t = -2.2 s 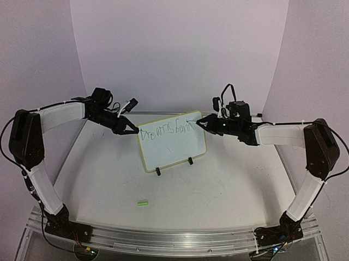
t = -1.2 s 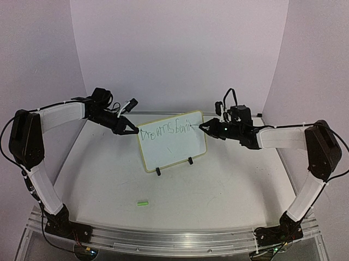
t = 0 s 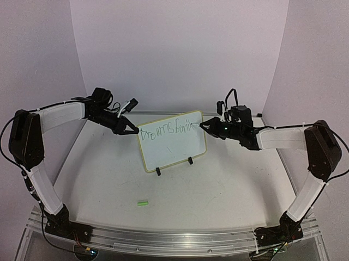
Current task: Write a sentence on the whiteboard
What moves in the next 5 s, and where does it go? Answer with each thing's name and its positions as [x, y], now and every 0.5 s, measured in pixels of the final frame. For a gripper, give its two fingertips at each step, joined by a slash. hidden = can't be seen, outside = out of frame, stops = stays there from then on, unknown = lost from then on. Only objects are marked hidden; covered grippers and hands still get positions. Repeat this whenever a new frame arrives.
white marker pen: [202, 125] [204, 125] [205, 130] [207, 127] [208, 125] [206, 125] [206, 126] [207, 127] [207, 128] [208, 130] [208, 132]
right gripper: [200, 123]/[200, 126] [201, 123]/[201, 126] [202, 129]/[202, 132] [205, 125]/[204, 128] [205, 123]/[205, 126] [204, 123]/[203, 126] [203, 125]/[203, 128] [204, 126]/[204, 129] [205, 126]/[205, 129] [206, 129]/[205, 131] [206, 131]/[205, 133]

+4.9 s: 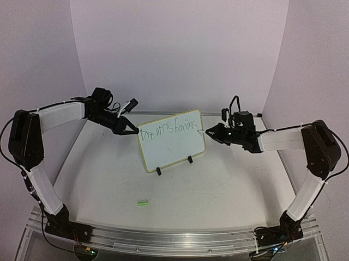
white marker pen: [208, 132] [208, 131] [190, 134] [171, 143] [161, 153] [159, 156] [160, 159] [163, 154] [162, 148] [164, 152] [166, 156]
right gripper: [206, 130]/[206, 133] [205, 129]/[205, 132] [188, 132]/[187, 135] [169, 142]/[169, 144] [159, 152]/[158, 154] [156, 154]/[156, 157] [157, 157]/[157, 160] [160, 153]/[160, 156] [160, 146]/[160, 149] [161, 150]/[161, 153] [163, 155]/[163, 158]

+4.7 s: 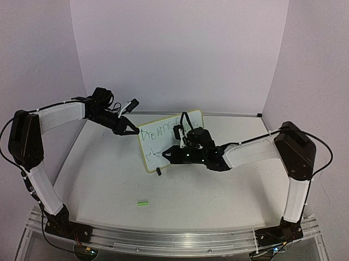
white marker pen: [165, 154] [166, 157] [165, 157] [168, 154] [168, 153] [169, 153] [169, 152] [169, 150] [168, 153] [172, 155] [175, 151]
right gripper: [162, 153]/[162, 156] [163, 156]/[163, 158] [163, 156]/[163, 159] [165, 153]/[165, 156] [165, 152]/[165, 155] [166, 152]/[166, 155] [166, 150]/[166, 153] [166, 149]/[166, 152] [166, 152]/[166, 154] [169, 154]/[169, 157] [172, 150]/[172, 153]

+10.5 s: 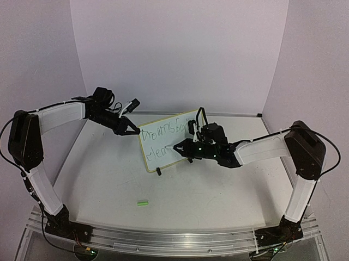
white marker pen: [176, 147] [176, 147] [179, 150] [180, 153] [179, 151] [180, 149] [184, 150] [184, 152] [184, 152] [184, 152] [191, 140]
right gripper: [173, 146]/[173, 149] [173, 146]/[173, 149] [176, 149]/[176, 152] [178, 152]/[177, 154] [177, 149]/[176, 152] [178, 148]/[177, 151] [181, 148]/[181, 151] [181, 151]/[181, 153] [181, 151]/[181, 154] [182, 151]/[181, 154] [188, 139]/[188, 141]

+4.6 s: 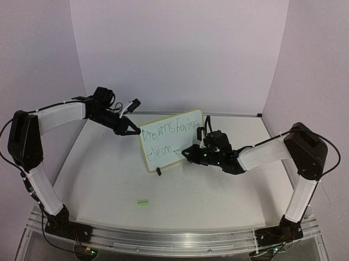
yellow-framed whiteboard: [172, 141] [170, 141] [166, 142] stops
white marker pen: [184, 152] [193, 138] [204, 132] [211, 132] [215, 143] [211, 153] [212, 155] [214, 158] [215, 157] [216, 159] [217, 161]
green marker cap: [143, 203] [143, 203] [143, 203] [143, 203] [143, 203] [143, 203] [143, 203] [143, 203] [143, 203] [147, 199] [154, 190]
left gripper: [140, 130]/[140, 133] [137, 131]/[137, 134] [132, 132]/[131, 135] [123, 134]/[123, 139] [126, 163]/[126, 166] [139, 193]/[139, 197] [141, 197]/[141, 201] [143, 202]/[143, 206] [143, 203]/[143, 207] [146, 200]/[146, 203] [153, 191]/[153, 195]
right gripper: [182, 151]/[181, 154] [190, 137]/[190, 139] [202, 130]/[201, 133] [209, 131]/[209, 133] [213, 141]/[213, 144] [209, 151]/[208, 154] [210, 154]/[210, 156] [212, 156]/[211, 159] [213, 156]/[212, 159] [214, 158]/[214, 160] [215, 159]/[215, 162]

